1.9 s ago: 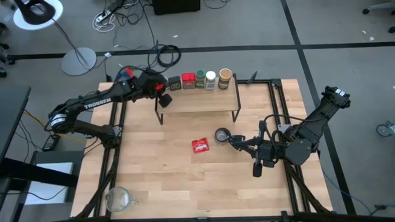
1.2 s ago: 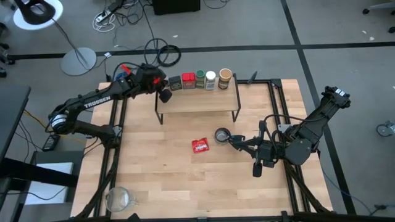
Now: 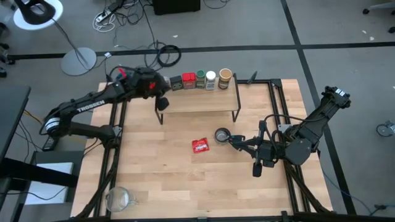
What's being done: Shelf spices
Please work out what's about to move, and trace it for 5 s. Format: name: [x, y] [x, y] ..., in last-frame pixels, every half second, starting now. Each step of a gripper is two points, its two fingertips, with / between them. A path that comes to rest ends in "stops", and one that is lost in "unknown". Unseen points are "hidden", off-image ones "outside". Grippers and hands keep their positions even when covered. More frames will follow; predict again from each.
robot's left gripper: [171, 88]/[171, 88] [174, 88]/[174, 88] [172, 84]/[172, 84] [173, 86]/[173, 86] [156, 81]/[156, 81] [121, 89]/[121, 89] [125, 102]/[125, 102] [152, 112]/[152, 112] [161, 113]/[161, 113] [159, 112]/[159, 112] [148, 113]/[148, 113]
robot's right gripper: [234, 144]/[234, 144] [234, 144]/[234, 144] [234, 144]/[234, 144] [234, 144]/[234, 144] [232, 139]/[232, 139] [258, 108]/[258, 108] [267, 107]/[267, 107] [251, 130]/[251, 130] [236, 122]/[236, 122] [234, 112]/[234, 112] [240, 113]/[240, 113]

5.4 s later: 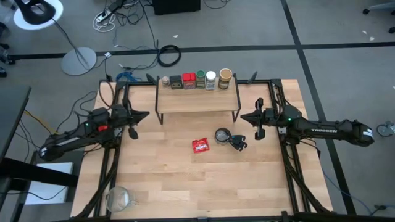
robot's left gripper: [149, 113]/[149, 113] [154, 116]/[154, 116] stops
robot's right gripper: [240, 116]/[240, 116] [240, 119]/[240, 119] [238, 121]/[238, 121] [237, 120]/[237, 120] [240, 121]/[240, 121] [244, 121]/[244, 121] stops

